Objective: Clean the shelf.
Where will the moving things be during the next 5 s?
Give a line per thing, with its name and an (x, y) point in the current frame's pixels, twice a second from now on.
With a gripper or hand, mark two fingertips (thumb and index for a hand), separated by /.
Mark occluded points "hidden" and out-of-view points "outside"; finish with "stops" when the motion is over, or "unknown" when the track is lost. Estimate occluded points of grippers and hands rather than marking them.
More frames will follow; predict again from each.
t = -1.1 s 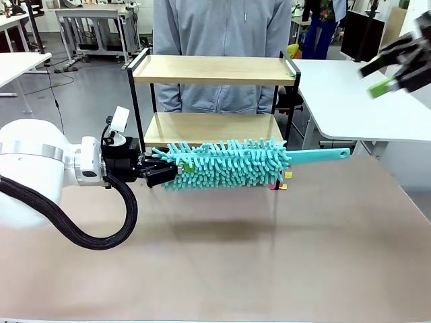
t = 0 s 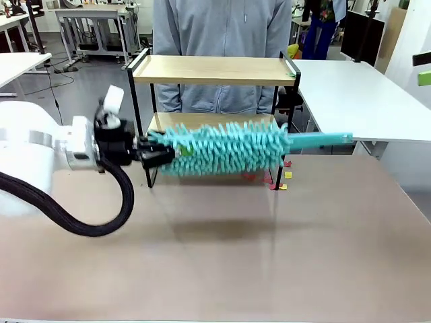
turquoise microfiber duster: (237, 147) (195, 59) (91, 13) (40, 20) (36, 54) (34, 94) (38, 99) (39, 102) stops
human hand: outside outside outside outside outside outside outside (125, 137)/(130, 145) (111, 121)/(117, 130) (89, 95)/(95, 106) (78, 81)/(84, 94)
robot's left gripper: (193, 149)/(193, 145) (140, 30)/(138, 28) (62, 4)/(58, 5) (15, 18)/(9, 19) (20, 59)/(14, 60) (20, 99)/(13, 99) (25, 104)/(18, 105) (25, 105)/(18, 106) (25, 105)/(18, 106) (25, 105)/(18, 106) (35, 107)/(5, 110)

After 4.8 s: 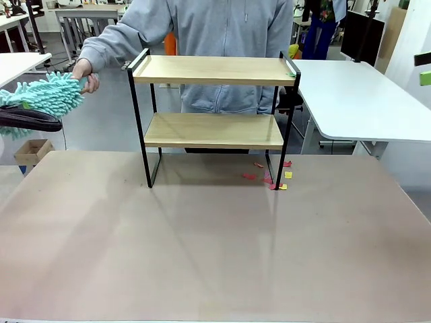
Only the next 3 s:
turquoise microfiber duster: (39, 102) (43, 103) (45, 104) (50, 104) (80, 108) (150, 118) (192, 124)
human hand: (75, 79)/(82, 92) (79, 81)/(85, 94) (80, 81)/(86, 94) (85, 81)/(91, 94) (107, 85)/(110, 96) (153, 95)/(151, 102) (181, 102)/(175, 106)
robot's left gripper: (29, 105)/(12, 106) (30, 103)/(7, 108) outside outside stops

